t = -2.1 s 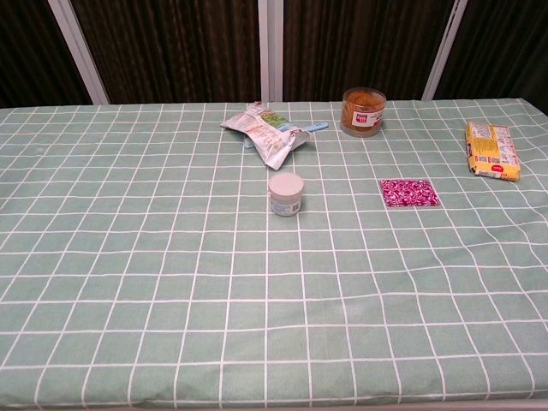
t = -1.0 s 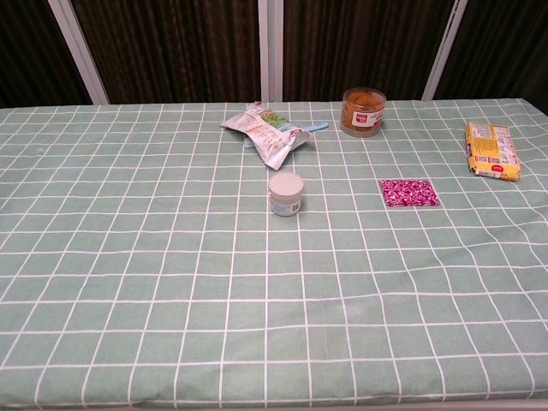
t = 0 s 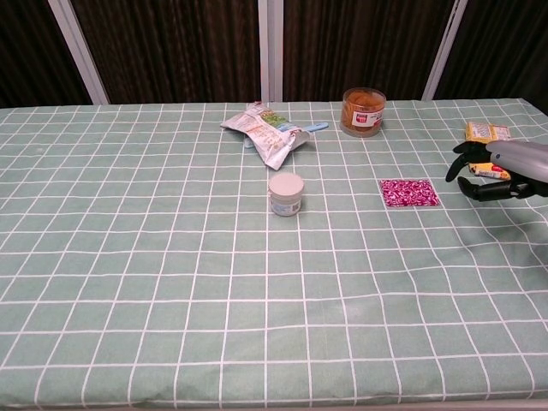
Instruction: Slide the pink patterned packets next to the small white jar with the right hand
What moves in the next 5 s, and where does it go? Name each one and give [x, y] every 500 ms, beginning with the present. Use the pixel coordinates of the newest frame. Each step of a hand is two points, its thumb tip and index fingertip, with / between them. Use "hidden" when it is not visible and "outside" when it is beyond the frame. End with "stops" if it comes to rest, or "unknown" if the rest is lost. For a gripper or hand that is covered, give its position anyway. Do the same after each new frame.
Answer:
pink patterned packet: [409, 193] [409, 193] [396, 193] [393, 193] [393, 193] [372, 193] [338, 196] [337, 195] [337, 195] [341, 200] [341, 200]
pink patterned packet: hidden hidden [408, 193] [408, 193] [408, 193] [403, 194] [384, 195] [383, 195] [384, 196] [390, 207] [390, 207]
right robot hand: [460, 179]/[448, 180] [433, 186]/[426, 188] [404, 191]/[398, 192] [376, 188]/[369, 187] [420, 187]/[414, 188] [394, 193]/[389, 192] [358, 196]/[354, 195] [372, 190]/[366, 188] [395, 197]/[389, 194] [418, 216]/[407, 212] [389, 202]/[382, 200]

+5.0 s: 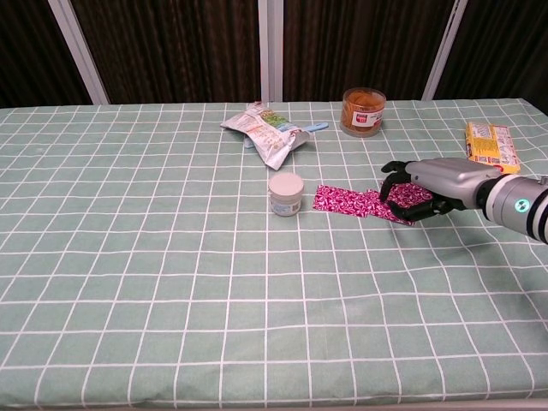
pink patterned packet: [390, 207] [396, 215] [400, 219] stops
pink patterned packet: [408, 193] [408, 193] [408, 193] [408, 193] [408, 193] [408, 193] [408, 193] [408, 190] [403, 181] [378, 180] [349, 192]
right robot hand: [389, 202]/[382, 200] [398, 218]/[389, 214] [419, 219]/[411, 208] [415, 201]/[410, 177] [417, 204]/[408, 175] [416, 207]/[408, 180] [414, 206]/[407, 180] [415, 203]/[409, 177] [411, 194]/[406, 168] [387, 192]/[383, 167] [356, 203]/[353, 179]

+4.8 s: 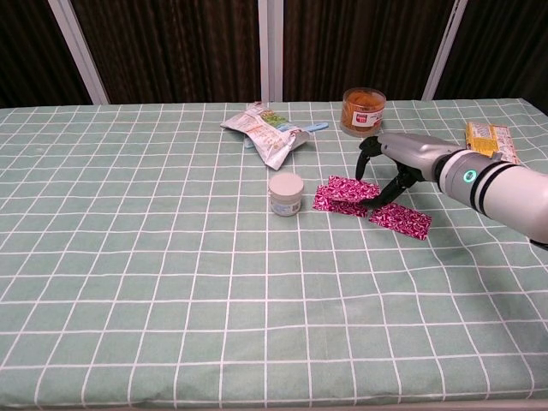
pink patterned packet: [400, 219] [400, 219] [400, 219] [400, 219] [400, 219] [400, 219] [400, 218] [403, 217] [402, 207] [375, 194] [346, 196]
pink patterned packet: [354, 190] [342, 194] [341, 196] [341, 200] stops
right robot hand: [361, 202]/[358, 178] [348, 205]/[346, 180] [345, 208]/[345, 183] [344, 208]/[346, 183] [390, 206]/[390, 179] [391, 226]/[393, 197] [389, 230]/[392, 199] [395, 232]/[392, 199] [397, 224]/[387, 190] [371, 210]/[361, 177] [340, 211]/[334, 180]

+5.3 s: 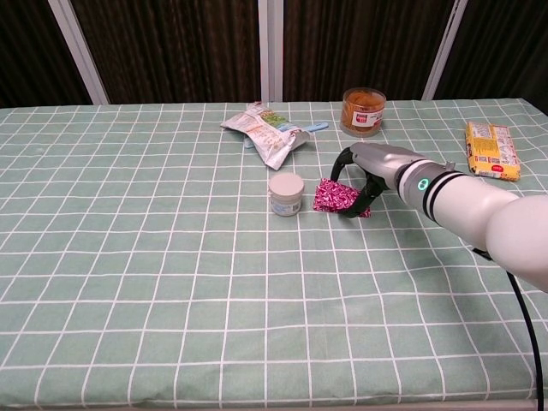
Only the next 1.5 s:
right robot hand: [337, 212]/[333, 181] [343, 200]/[336, 162] [430, 169]/[426, 116] [544, 144]/[546, 90]

